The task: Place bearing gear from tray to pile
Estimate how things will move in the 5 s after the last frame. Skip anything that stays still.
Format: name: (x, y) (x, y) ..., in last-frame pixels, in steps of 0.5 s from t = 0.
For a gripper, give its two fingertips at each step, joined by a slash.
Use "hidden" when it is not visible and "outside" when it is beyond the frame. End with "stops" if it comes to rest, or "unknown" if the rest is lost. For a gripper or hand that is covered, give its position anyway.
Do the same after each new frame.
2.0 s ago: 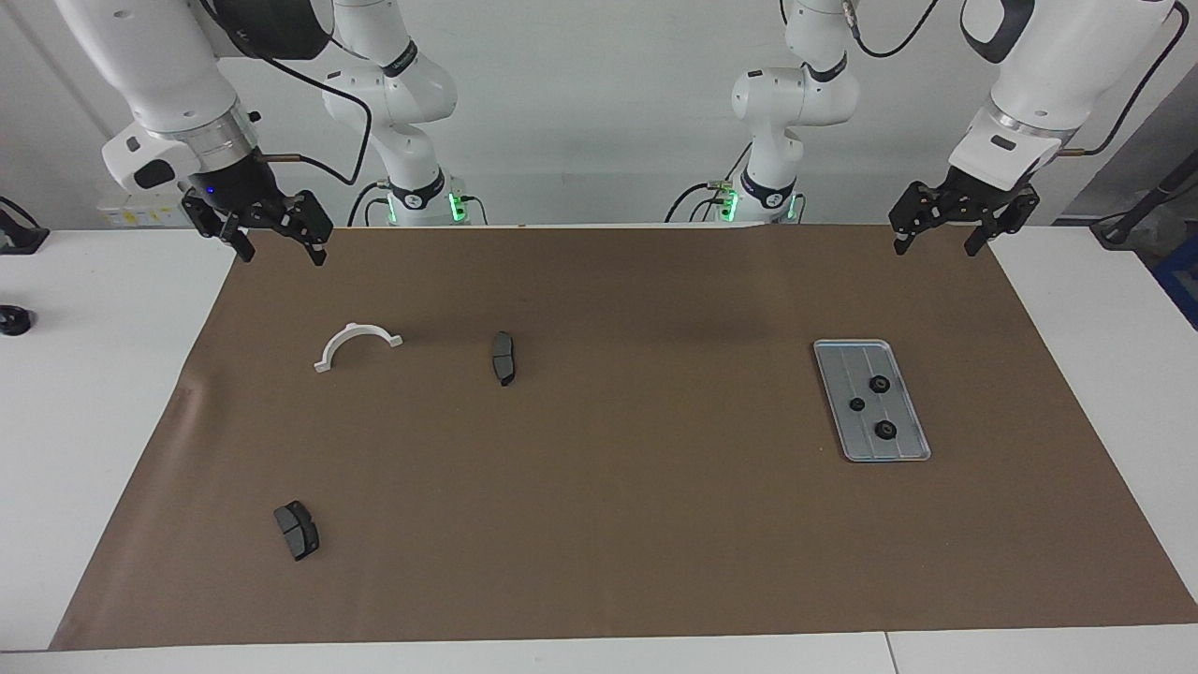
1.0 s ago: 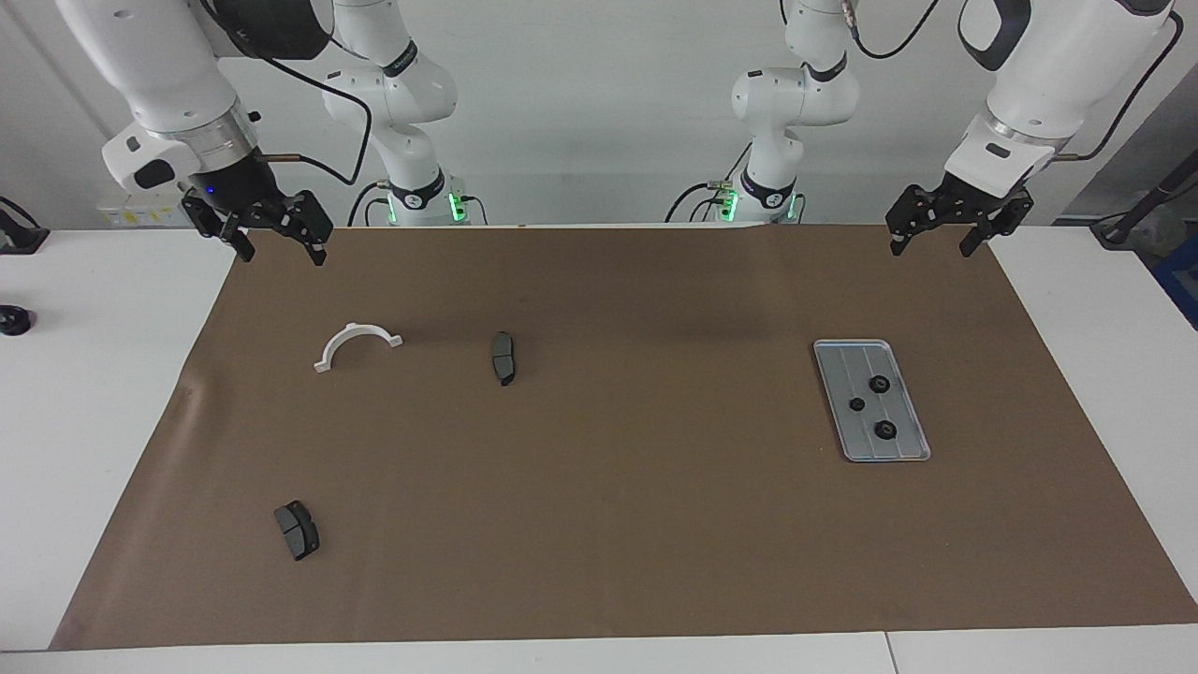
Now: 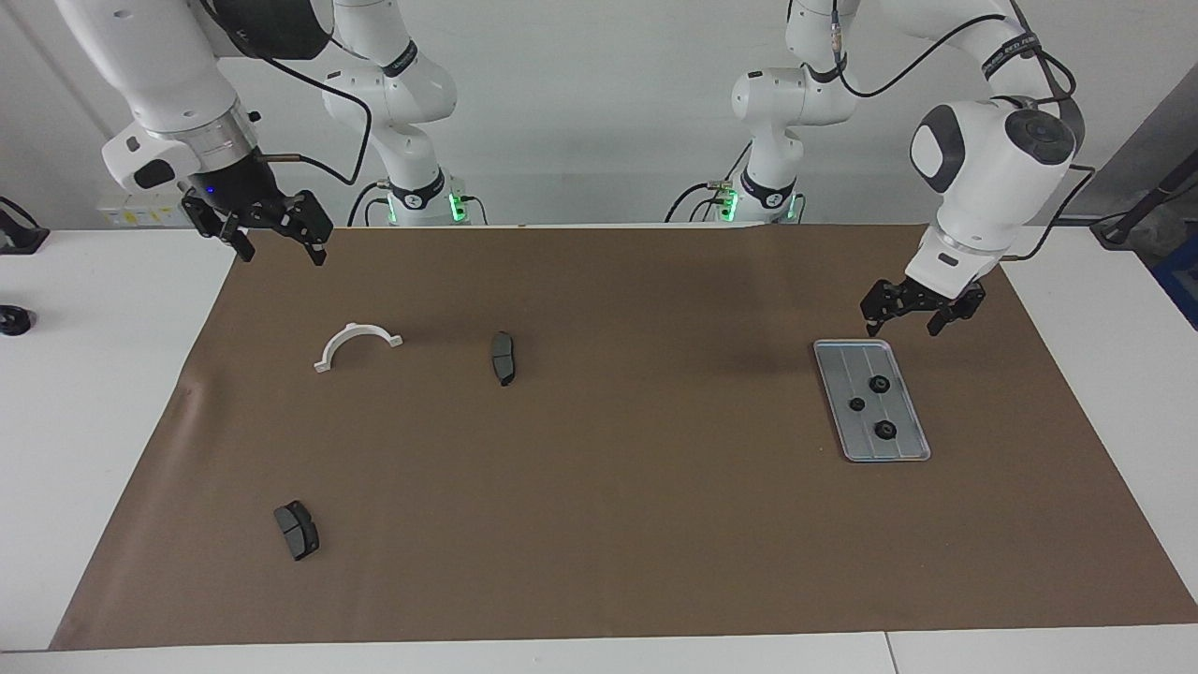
black bearing gear: (880, 384) (880, 384) (880, 384) (880, 384) (880, 384) (880, 384) (882, 383) (885, 368) (845, 359) (748, 361) (678, 375)
robot's left gripper: (875, 330)/(932, 329) (861, 358)/(913, 357) (878, 380)/(930, 380) (867, 388)/(913, 388) (870, 387)/(905, 388) (870, 384)/(899, 385) (874, 383)/(892, 384) (878, 367)/(898, 369) (833, 360)/(853, 364) (746, 360)/(765, 365) (666, 377)/(684, 382)

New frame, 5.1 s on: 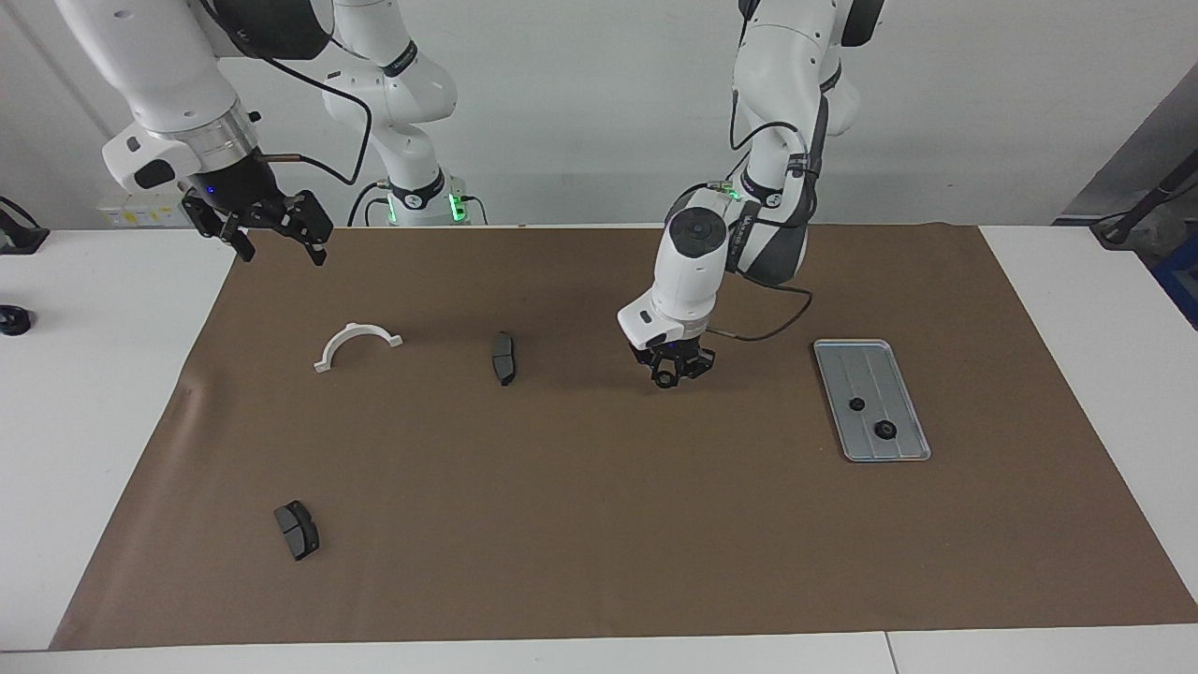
black bearing gear: (665, 378) (621, 388) (617, 411) (613, 423) (612, 425) (612, 425) (612, 425) (612, 425) (611, 426) (609, 426) (581, 431)
robot's left gripper: (654, 377)/(672, 382) (612, 388)/(630, 394) (605, 411)/(624, 417) (589, 407)/(633, 420) (656, 377)/(710, 387) (768, 375)/(824, 375) (826, 392)/(878, 388) (841, 398)/(889, 391) (843, 404)/(879, 399) (847, 411)/(878, 406) (850, 412)/(875, 408)
robot's right gripper: (251, 257)/(317, 261) (265, 259)/(333, 258) (266, 262)/(335, 260) (318, 301)/(387, 296) (447, 378)/(508, 374) (579, 422)/(633, 419) (597, 434)/(649, 430) (596, 432)/(633, 429) (600, 431)/(629, 429) (603, 429)/(623, 428) (587, 437)/(607, 436)

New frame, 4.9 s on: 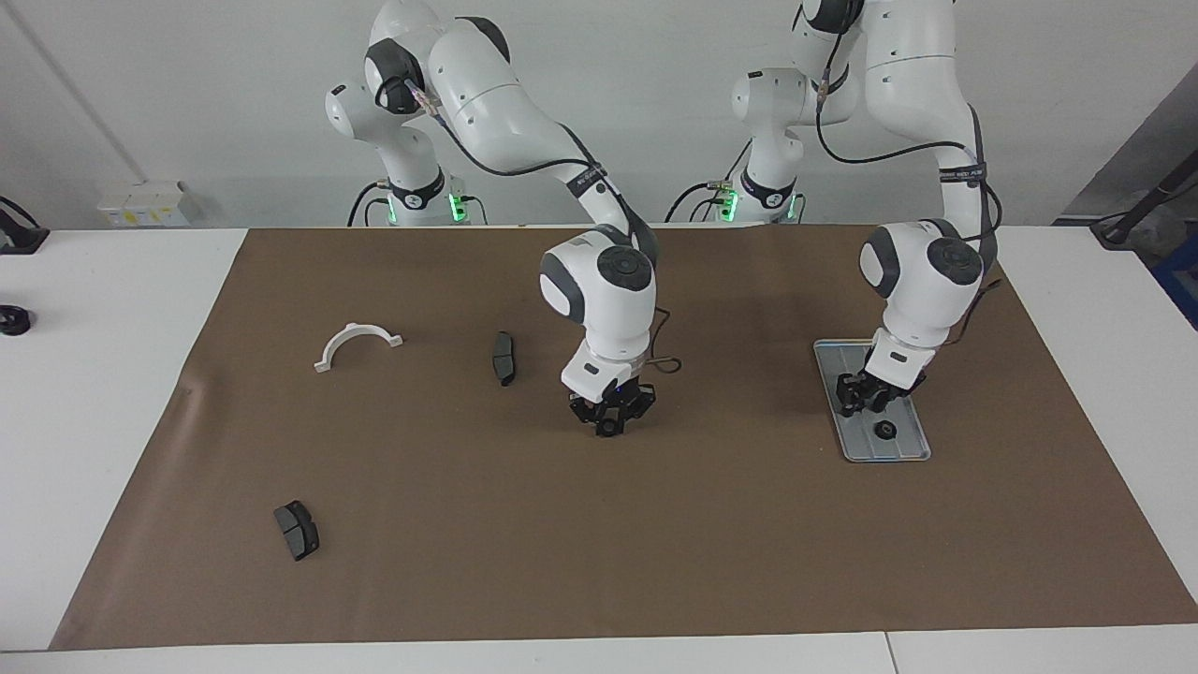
black bearing gear: (608, 427) (483, 445) (379, 421) (342, 421) stops
small black bearing gear: (855, 404) (855, 404) (847, 399) (775, 401) (682, 399) (632, 433) (622, 455) (622, 465) stops
robot's left gripper: (850, 413)/(878, 408) (854, 410)/(867, 408) (844, 403)/(856, 403) (773, 404)/(787, 407) (664, 402)/(678, 407) (619, 442)/(632, 447) (613, 458)/(625, 463) (609, 457)/(652, 474) (673, 423)/(728, 438) (799, 407)/(854, 413) (855, 408)/(907, 407)
robot's right gripper: (598, 433)/(617, 431) (472, 449)/(494, 450) (365, 425)/(387, 424) (331, 426)/(351, 423) (320, 431)/(358, 426) (342, 425)/(401, 418) (405, 421)/(463, 414) (429, 431)/(486, 425) (515, 456)/(571, 449) (584, 472)/(638, 460) (598, 474)/(643, 462)

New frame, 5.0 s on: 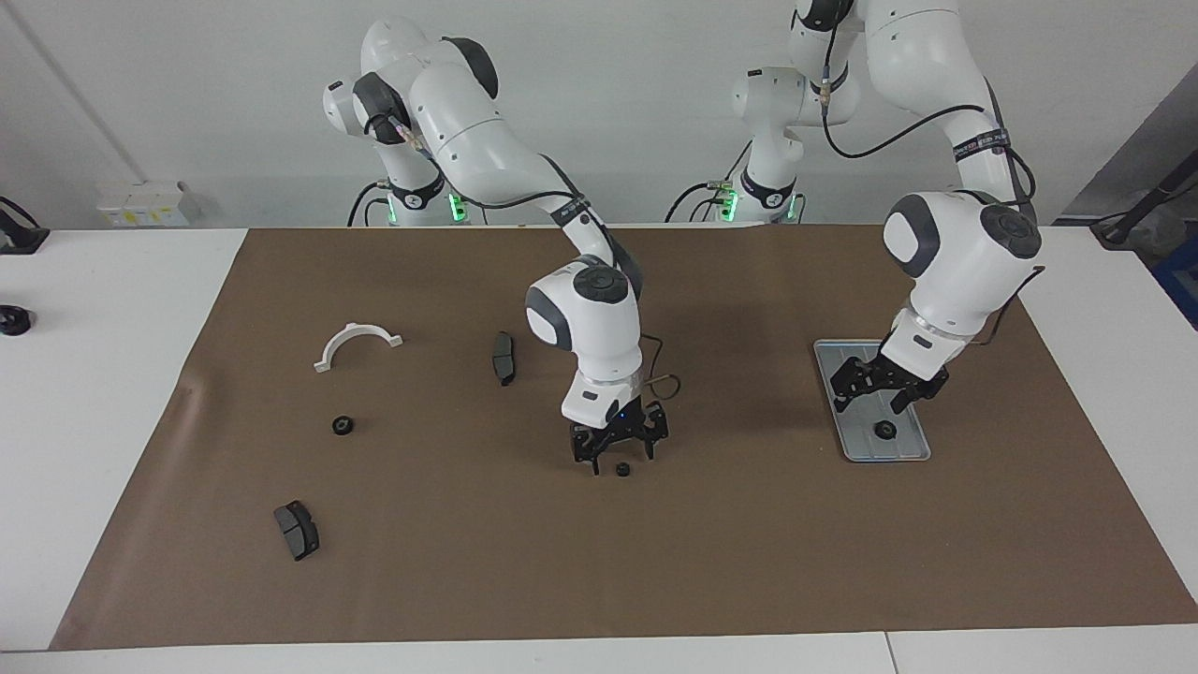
small black bearing gear: (622, 468) (622, 468) (613, 473) (495, 465) (416, 462) (397, 465) stops
black bearing gear: (885, 429) (885, 429) (885, 429) (885, 429) (888, 428) (851, 415) (776, 399) (682, 408) (642, 432) (607, 464) (590, 472)
robot's left gripper: (857, 408)/(909, 407) (870, 421)/(919, 416) (871, 434)/(918, 428) (874, 435)/(906, 431) (884, 434)/(902, 432) (851, 417)/(872, 418) (748, 398)/(769, 403) (660, 405)/(679, 413) (626, 443)/(645, 451) (594, 465)/(613, 473) (586, 453)/(639, 473)
robot's right gripper: (599, 474)/(642, 463) (611, 476)/(632, 470) (607, 480)/(620, 477) (470, 471)/(486, 469) (397, 462)/(412, 460) (388, 469)/(402, 468) (373, 475)/(414, 471) (369, 447)/(429, 440) (393, 441)/(453, 435) (436, 430)/(494, 426) (443, 429)/(500, 425)

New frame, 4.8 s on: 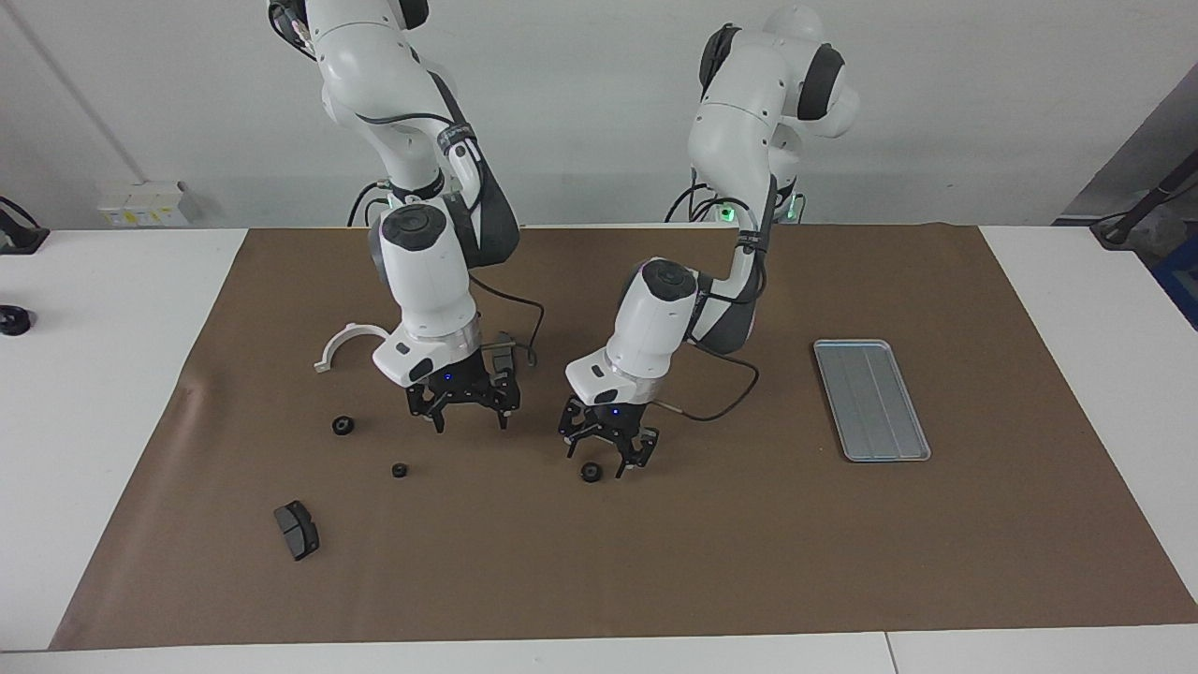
black bearing gear: (590, 472) (590, 472) (590, 472) (590, 472) (590, 472) (591, 472) (582, 471) (529, 462) (447, 418) (410, 393) (402, 392)
robot's left gripper: (573, 456)/(616, 473) (651, 428)/(707, 445) (799, 349)/(860, 360) (888, 287)/(950, 293) (939, 228)/(1000, 231) (942, 227)/(1006, 229) (944, 230)/(1008, 232) (943, 231)/(1008, 232) (928, 224)/(991, 225) (932, 221)/(997, 220) (935, 219)/(998, 217)
robot's right gripper: (442, 429)/(500, 426) (479, 431)/(538, 425) (561, 471)/(616, 460) (568, 480)/(619, 468) (579, 482)/(611, 474) (576, 482)/(606, 475) (582, 480)/(602, 476) (526, 475)/(547, 472) (418, 416)/(439, 413) (398, 401)/(418, 398) (382, 397)/(421, 392)

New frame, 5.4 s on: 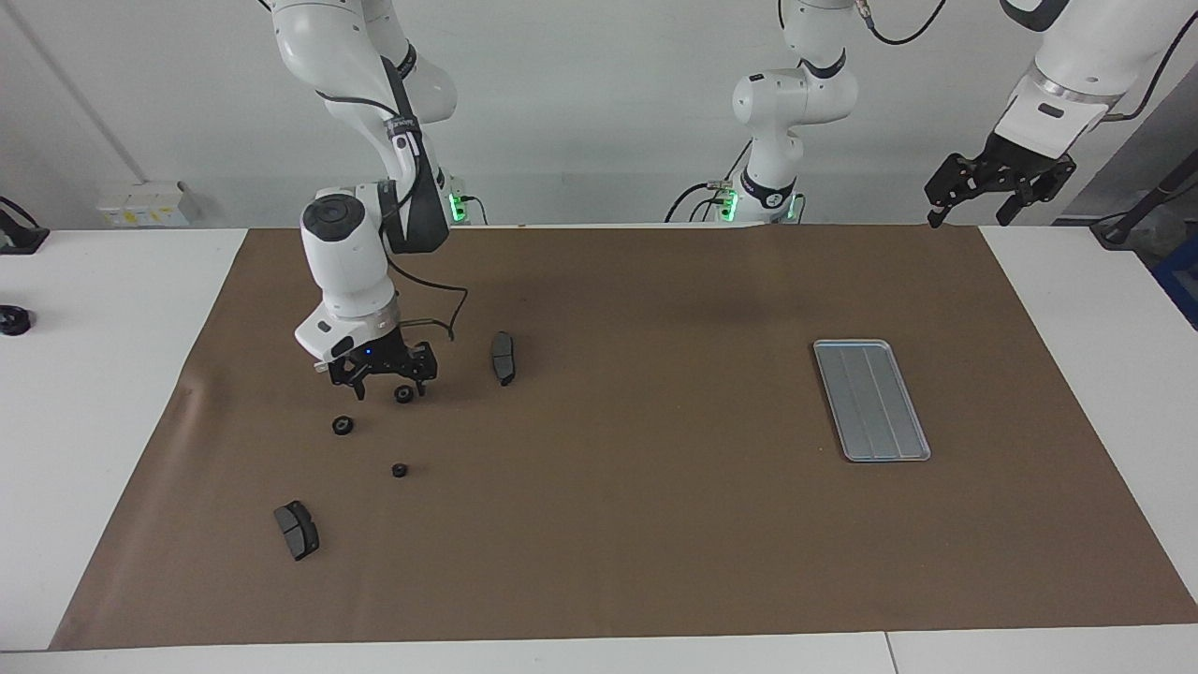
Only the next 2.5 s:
robot's right gripper: (355, 392)/(412, 390) (303, 336)/(368, 339) (247, 253)/(315, 262) (249, 245)/(314, 253) (254, 241)/(320, 247) (255, 242)/(324, 247)

